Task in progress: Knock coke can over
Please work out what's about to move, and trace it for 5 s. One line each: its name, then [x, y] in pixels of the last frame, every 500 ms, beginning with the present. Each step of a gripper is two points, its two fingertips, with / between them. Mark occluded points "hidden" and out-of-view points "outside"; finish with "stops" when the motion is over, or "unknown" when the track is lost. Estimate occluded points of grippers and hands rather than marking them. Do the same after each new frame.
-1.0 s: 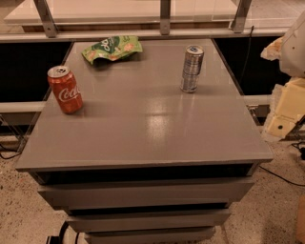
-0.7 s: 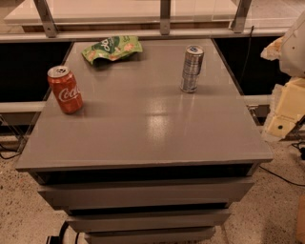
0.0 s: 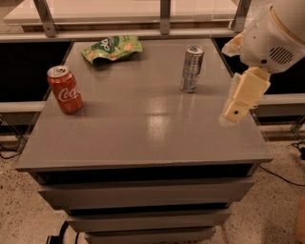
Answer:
red Coca-Cola can: [66, 90] [66, 90] [66, 90] [66, 90] [66, 90] [66, 90] [66, 90] [64, 90] [61, 90] [72, 83] [88, 80]
robot gripper: [225, 123]/[223, 51] [177, 115]/[180, 49] [137, 114]/[147, 51] [106, 116]/[122, 56] [84, 115]/[103, 60] [62, 115]/[85, 65] [50, 113]/[72, 69] [45, 109]/[63, 75] [45, 100]/[54, 85] [61, 94]/[68, 80] [81, 95]/[86, 78]

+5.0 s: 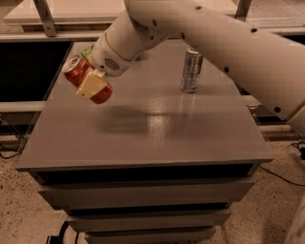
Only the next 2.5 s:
red Coca-Cola can: [88, 80] [108, 83] [123, 88] [135, 93] [143, 104] [149, 118]
robot gripper: [81, 95]/[86, 78] [106, 100]/[108, 83] [123, 105]/[124, 88] [139, 111]/[137, 94] [149, 122]/[143, 104] [161, 142]/[143, 103]

